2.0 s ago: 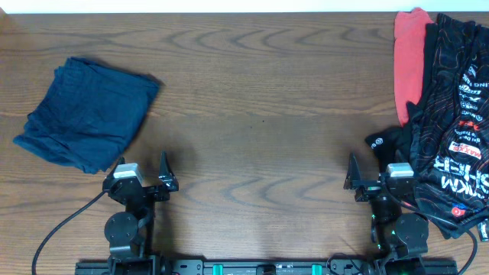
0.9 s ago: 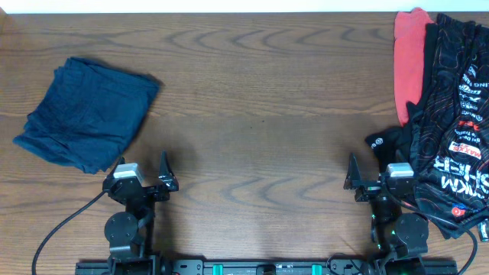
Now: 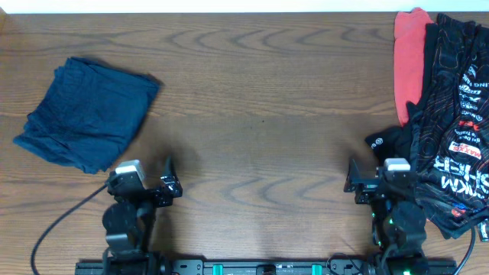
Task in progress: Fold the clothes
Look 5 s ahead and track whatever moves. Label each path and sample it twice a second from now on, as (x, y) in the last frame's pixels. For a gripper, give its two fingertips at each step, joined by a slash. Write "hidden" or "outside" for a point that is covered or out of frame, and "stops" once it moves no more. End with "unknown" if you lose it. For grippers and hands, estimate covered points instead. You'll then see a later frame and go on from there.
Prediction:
black printed cycling jersey: (454, 130) (454, 130) (454, 130) (452, 129) (443, 127) (433, 125) (394, 125) (342, 121) (334, 126) (334, 126) (330, 124)
robot's left gripper: (133, 165)/(170, 159) (131, 156)/(169, 147) (134, 158)/(172, 147) (135, 158)/(172, 148) (135, 158)/(172, 148) (135, 158)/(173, 148) (135, 158)/(172, 148) (135, 158)/(173, 147) (170, 149)/(204, 142) (222, 151)/(253, 145) (233, 137)/(234, 137)
robot's right gripper: (353, 157)/(395, 157) (377, 136)/(420, 142) (402, 121)/(434, 132) (416, 134)/(430, 141) (424, 138)/(424, 138) (404, 95)/(404, 95) (283, 105)/(283, 105) (239, 88)/(271, 74) (334, 95)/(377, 92) (355, 106)/(399, 108) (355, 113)/(399, 114)

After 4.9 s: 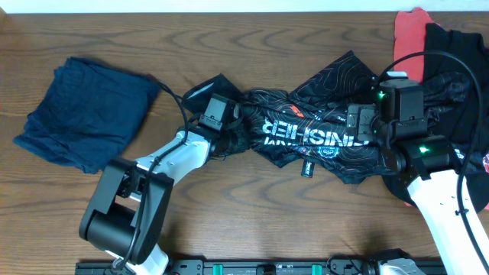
black printed cycling jersey: (334, 126) (316, 114) (313, 114) (311, 114) (297, 115) (283, 115) (283, 115) (283, 115) (282, 117) (276, 121) (274, 122)
robot's left gripper: (242, 142)/(243, 142) (163, 71)/(188, 59) (216, 135)/(249, 127) (264, 144)/(294, 139) (241, 148)/(242, 148) (187, 157)/(220, 145) (239, 157)/(261, 150) (241, 155)/(261, 147) (245, 160)/(247, 159) (193, 180)/(194, 180) (188, 171)/(212, 159)
robot's right gripper: (355, 111)/(399, 113) (359, 115)/(403, 118) (359, 121)/(404, 123) (383, 125)/(428, 136) (383, 125)/(428, 136) (383, 126)/(428, 137) (383, 127)/(428, 138) (382, 127)/(426, 138) (382, 127)/(426, 138) (371, 136)/(413, 146) (358, 140)/(398, 148)

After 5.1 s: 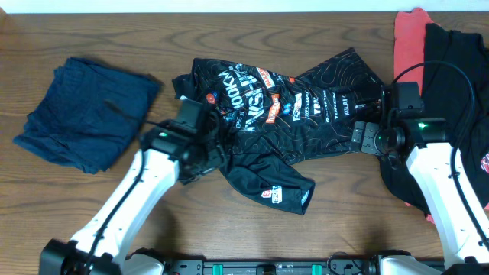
black printed cycling jersey: (274, 122) (274, 122) (274, 124) (264, 129) (260, 131) stops
red garment: (424, 90) (424, 90) (424, 90) (424, 90) (424, 90) (427, 93) (431, 97) stops
black garment with small white logo: (442, 128) (442, 128) (442, 128) (442, 128) (442, 128) (447, 128) (457, 128) stops
robot's left gripper: (197, 171)/(221, 159) (226, 179)/(247, 171) (225, 183)/(226, 183) (174, 175)/(175, 175) (174, 176)/(175, 175) (174, 176)/(175, 175) (174, 176)/(175, 175) (174, 176)/(175, 175) (174, 176)/(175, 175) (174, 176)/(175, 175) (172, 182)/(173, 181)
robot's right gripper: (358, 140)/(398, 148) (358, 141)/(398, 149) (358, 143)/(398, 151) (368, 148)/(394, 154) (389, 139)/(389, 139) (419, 153)/(419, 153) (461, 152)/(463, 154) (374, 136)/(398, 145) (373, 149)/(378, 151) (379, 156)/(379, 156) (389, 147)/(389, 147)

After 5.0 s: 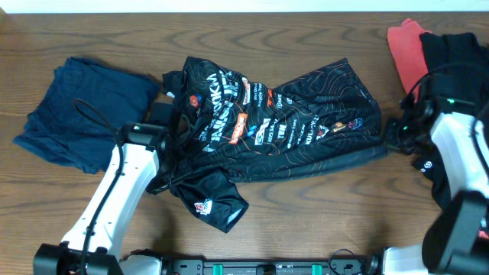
black printed cycling jersey: (261, 132) (267, 113) (278, 91) (288, 69) (298, 47) (293, 71) (289, 95) (284, 119) (283, 104) stops
robot's left gripper: (172, 182)/(173, 181) (159, 139)/(160, 138) (125, 108)/(126, 107) (167, 48)/(168, 48) outside (161, 41)/(161, 40) (194, 167)/(195, 167) (195, 186)/(196, 186) (183, 111)/(185, 110) (178, 111)/(188, 106) (197, 133)/(211, 129)
robot's right gripper: (389, 147)/(389, 147) (443, 109)/(443, 109) outside outside outside outside (462, 155)/(462, 155) (449, 153)/(449, 153) (433, 110)/(433, 110) (411, 94)/(423, 101) (405, 127)/(414, 132)

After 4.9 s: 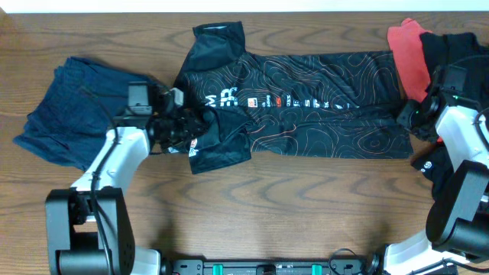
black printed cycling jersey: (283, 103) (283, 103) (283, 103) (283, 102) (282, 102) (282, 102) (280, 133) (279, 149) stops
robot's left gripper: (195, 132)/(206, 127) (198, 130)/(216, 126) (208, 128)/(209, 128) (169, 100)/(186, 86) (168, 144)/(187, 130) (170, 143)/(176, 139) (172, 166)/(172, 166) (151, 188)/(166, 181) (149, 177)/(165, 169) stops
robot's right gripper: (407, 123)/(415, 128) (397, 139)/(410, 147) (397, 141)/(409, 148) (397, 141)/(409, 148) (397, 132)/(414, 141) (399, 137)/(409, 142) (408, 171)/(408, 171) (406, 172)/(422, 182) (406, 165)/(420, 174) (406, 172)/(406, 172) (408, 127)/(408, 127)

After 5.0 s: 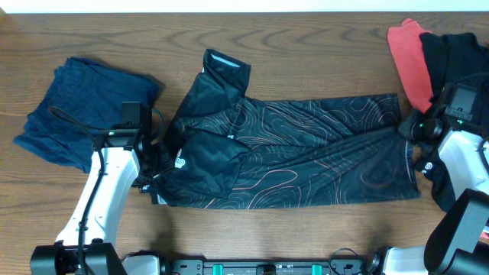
black printed cycling jersey: (278, 147) (278, 147) (278, 147) (278, 147) (278, 148) (278, 148) (278, 149) (278, 150) (278, 150) (280, 157) (280, 174)
robot's left gripper: (150, 176)/(166, 168) (150, 176)/(166, 167) (148, 164)/(168, 155) (168, 91)/(201, 84) (187, 77)/(214, 74) (208, 82)/(208, 82) (201, 88)/(202, 87) (201, 93)/(202, 93) (201, 99)/(201, 99) (193, 121)/(193, 121) (175, 161)/(176, 161)
robot's right gripper: (408, 127)/(408, 127) (397, 145)/(397, 145) (400, 134)/(415, 143) (381, 130)/(399, 139) (380, 131)/(397, 141) (386, 126)/(397, 131) (393, 101)/(411, 108) (388, 92)/(403, 97) (394, 97)/(394, 97) (416, 115)/(416, 115) (433, 155)/(433, 155)

